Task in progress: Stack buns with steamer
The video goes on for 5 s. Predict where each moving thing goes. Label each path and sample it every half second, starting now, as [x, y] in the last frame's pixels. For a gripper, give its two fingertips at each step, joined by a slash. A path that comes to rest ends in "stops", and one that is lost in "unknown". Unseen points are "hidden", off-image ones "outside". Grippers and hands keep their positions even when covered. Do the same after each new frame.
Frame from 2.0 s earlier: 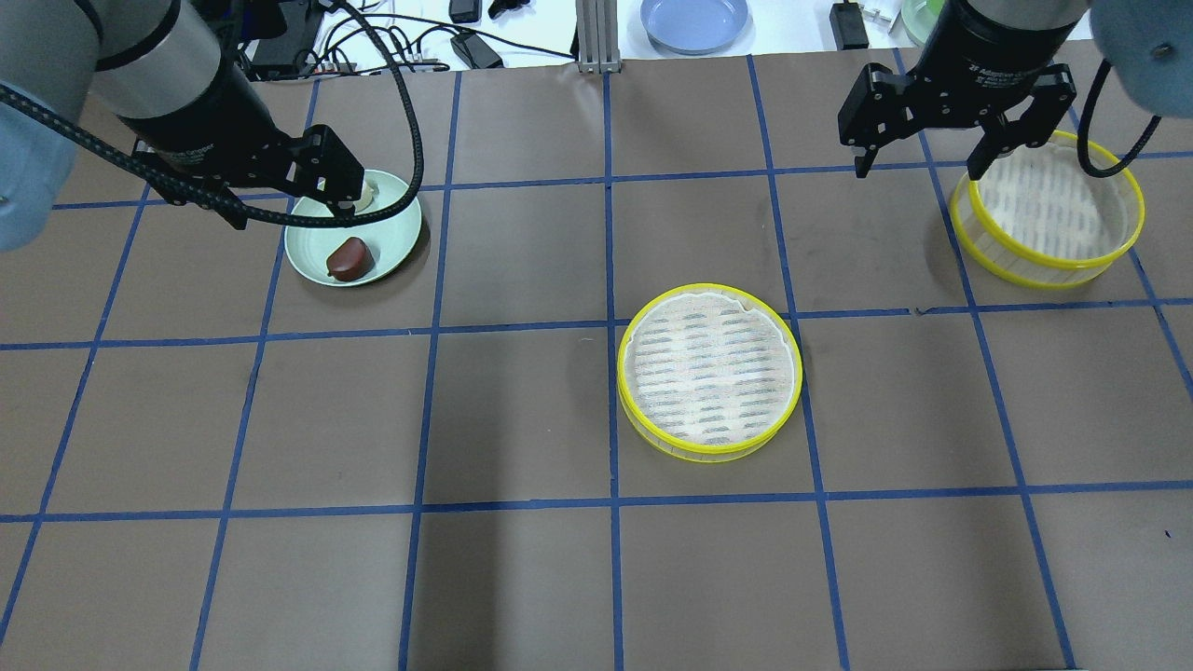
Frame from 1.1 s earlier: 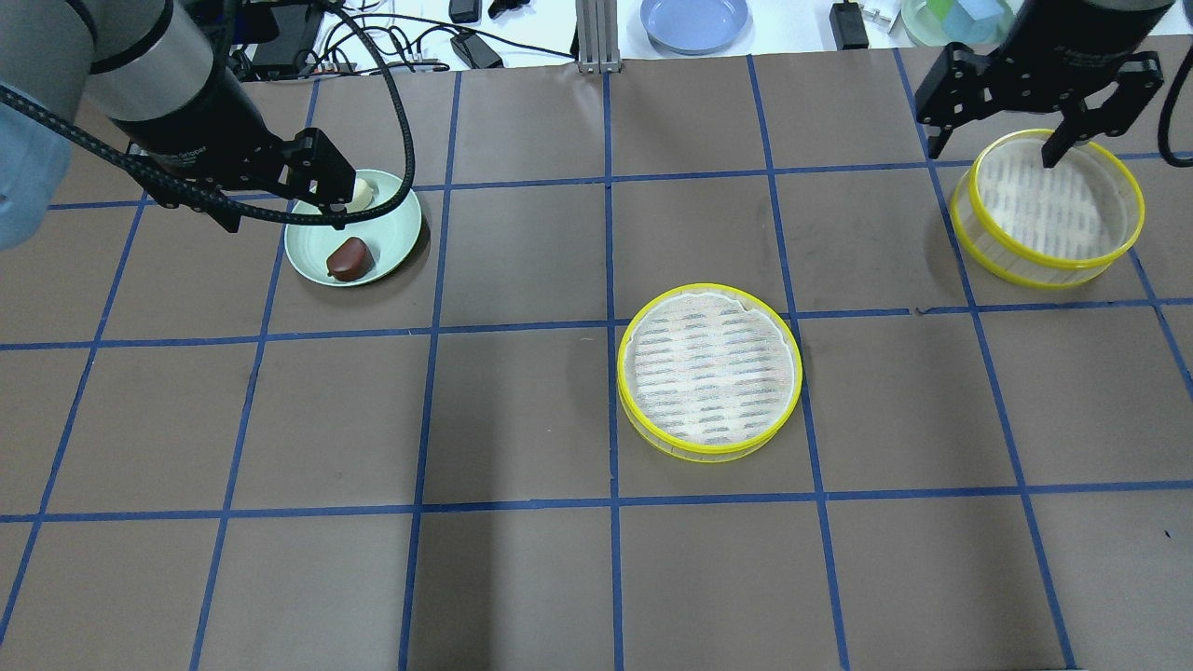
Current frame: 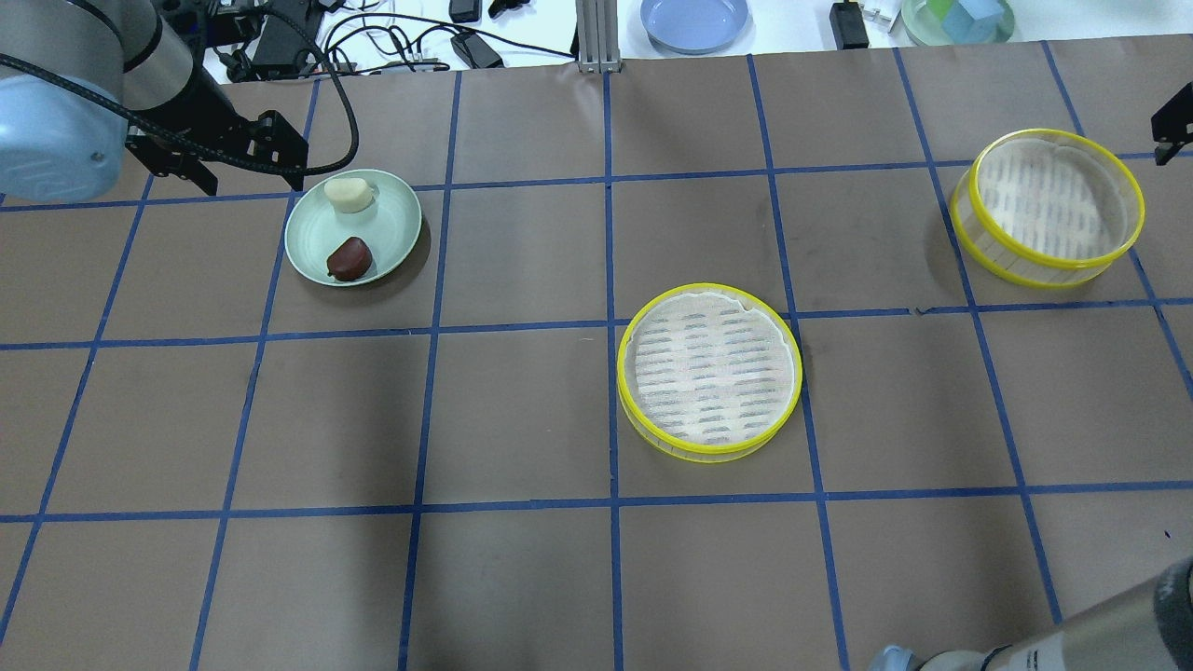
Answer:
white bun: [349, 192] [349, 192] [349, 192] [348, 194] [347, 197] [415, 204] [501, 212] [591, 245] [680, 330] [699, 354] [708, 367]
yellow-rimmed steamer tray: [1048, 209] [1048, 209] [1048, 209] [1049, 214] [1051, 225] [1048, 225] [1043, 222] [1028, 220] [983, 224] [930, 250] [865, 275]
robot's left gripper: [219, 191]/[298, 186] [268, 182]/[335, 179] [299, 188]/[359, 185] [320, 197]/[373, 193] [338, 200]/[360, 198] [343, 186]/[355, 184] [443, 181]/[452, 179] [611, 261]/[620, 257] [676, 343]/[686, 340] [645, 359]/[709, 338] [540, 282]/[611, 260]
robot's right gripper: [1162, 158]/outside [1143, 197]/outside [1109, 201]/[1178, 196] [1110, 216]/[1157, 212] [1130, 220]/[1140, 219] [1134, 206]/[1141, 206] [1141, 213]/[1148, 214] [1129, 216]/[1136, 217] [1078, 229]/[1086, 230] [1025, 268]/[1034, 270] [972, 289]/[980, 291]

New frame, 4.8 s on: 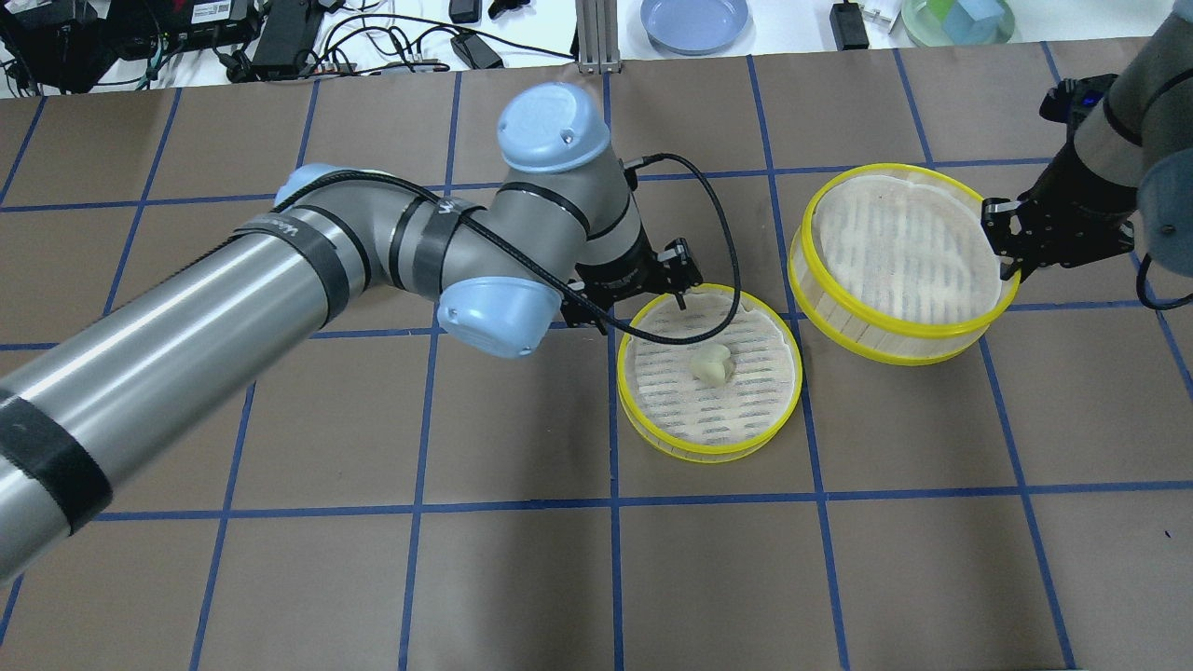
yellow-rimmed steamer tray: [902, 263] [826, 288] [761, 313] [733, 330] [723, 340] [721, 346] [720, 353] stops
robot's left gripper: [607, 327]/[678, 304] [442, 246]/[512, 227] [288, 237]/[359, 229] [268, 255]/[335, 249] [300, 256]/[358, 261] [321, 265]/[373, 273] [345, 270]/[362, 272] [344, 261]/[351, 261] [336, 245]/[342, 245] [389, 211]/[396, 210] [548, 236]/[555, 233]
robot's right gripper: [1003, 274]/[1012, 276] [928, 304]/[936, 306] [856, 333]/[864, 336] [821, 354]/[828, 356] [811, 365]/[818, 367] [807, 371]/[814, 373] [808, 379]/[816, 382] [810, 387]/[822, 391] [794, 393]/[855, 411] [781, 350]/[862, 374] [764, 229]/[849, 258]

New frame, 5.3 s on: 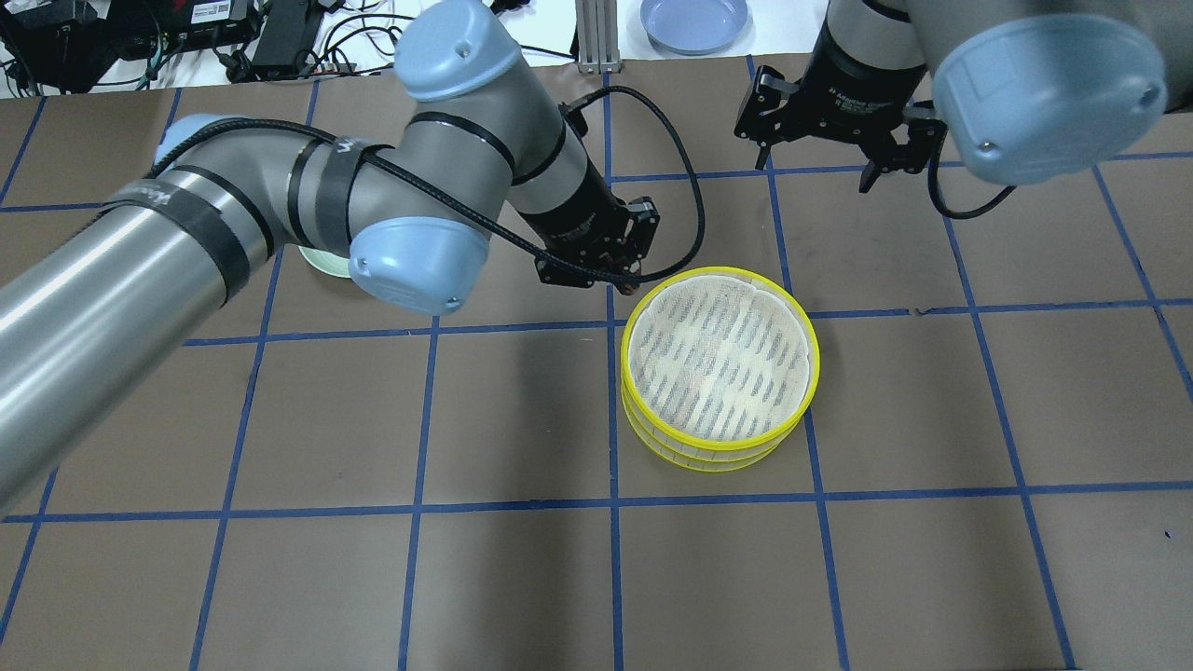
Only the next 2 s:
brown bun: hidden [681, 341] [721, 355] [714, 380] [710, 395]
robot's left gripper: [627, 288]/[634, 284] [678, 356]/[687, 352] [637, 338]/[693, 312] [473, 239]/[555, 219] [278, 185]/[372, 179]
robot's right gripper: [765, 162]/[860, 183] [789, 134]/[898, 146] [799, 158]/[907, 153] [794, 164]/[900, 157] [793, 161]/[897, 157]

